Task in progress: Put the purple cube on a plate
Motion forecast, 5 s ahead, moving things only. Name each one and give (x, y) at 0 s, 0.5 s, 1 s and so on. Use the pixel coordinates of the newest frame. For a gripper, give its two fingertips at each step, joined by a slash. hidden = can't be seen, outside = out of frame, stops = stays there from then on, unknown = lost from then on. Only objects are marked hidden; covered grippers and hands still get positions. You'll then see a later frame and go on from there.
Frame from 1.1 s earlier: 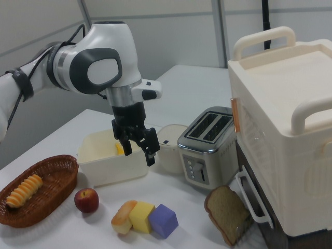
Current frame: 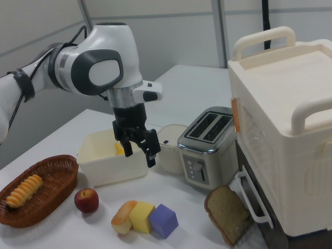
purple cube: (163, 221) (163, 221) (163, 221) (163, 221) (162, 219) (166, 224) (169, 227) (169, 228) (169, 229) hidden hidden
gripper: (151, 166)/(131, 156) (156, 172)/(135, 162) (171, 199)/(149, 189) (176, 214)/(156, 204) (171, 219)/(153, 209) (175, 222)/(167, 216) (188, 226)/(179, 221) (187, 226)/(168, 211) (179, 228)/(163, 213) (180, 235)/(167, 225) outside

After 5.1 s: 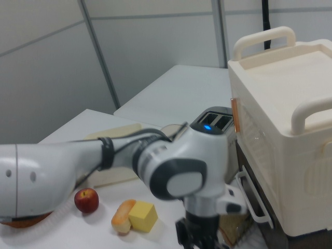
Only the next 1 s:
gripper: outside outside (204, 234)/(180, 218)

